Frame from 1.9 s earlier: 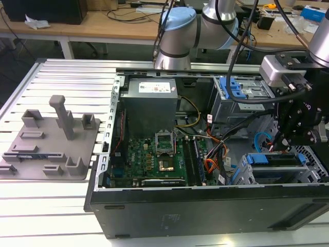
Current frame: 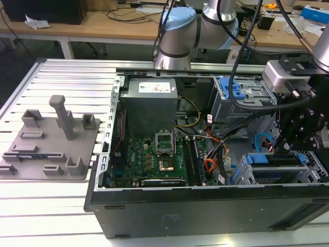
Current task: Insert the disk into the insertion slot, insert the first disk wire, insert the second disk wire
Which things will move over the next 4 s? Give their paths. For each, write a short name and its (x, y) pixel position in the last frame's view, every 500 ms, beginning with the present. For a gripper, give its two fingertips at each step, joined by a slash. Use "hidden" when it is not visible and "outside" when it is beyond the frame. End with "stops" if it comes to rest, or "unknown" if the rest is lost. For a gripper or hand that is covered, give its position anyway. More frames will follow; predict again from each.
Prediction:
gripper: (278, 147)/(279, 150) (278, 148)/(279, 150) (278, 148)/(279, 151) (278, 149)/(279, 152) (278, 150)/(279, 153) (276, 153)/(277, 156) (279, 144)/(284, 153) (287, 134)/(292, 142) (293, 129)/(296, 134)

